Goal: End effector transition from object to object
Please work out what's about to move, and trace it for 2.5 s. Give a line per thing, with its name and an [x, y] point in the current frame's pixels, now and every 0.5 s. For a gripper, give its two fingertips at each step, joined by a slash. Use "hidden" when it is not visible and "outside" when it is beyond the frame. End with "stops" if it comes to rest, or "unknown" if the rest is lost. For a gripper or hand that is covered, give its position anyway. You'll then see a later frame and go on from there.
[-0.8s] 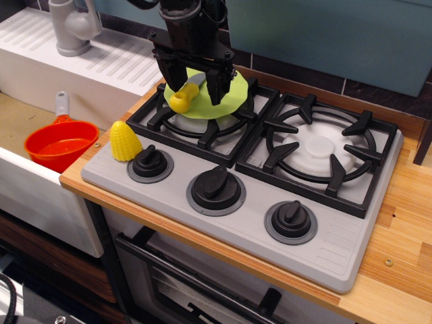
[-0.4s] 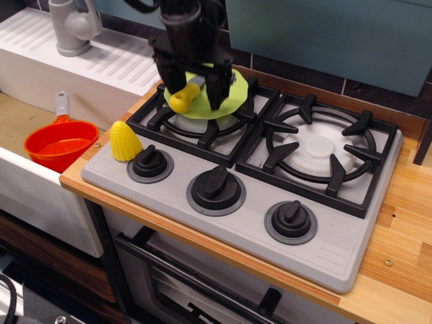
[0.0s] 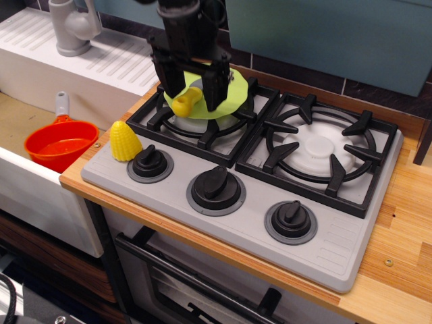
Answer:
black gripper: [173, 95]/[212, 110] [155, 84]/[193, 99] [138, 73]/[174, 88] [114, 93]/[150, 109] [103, 117]/[137, 134] [108, 130]/[140, 146]

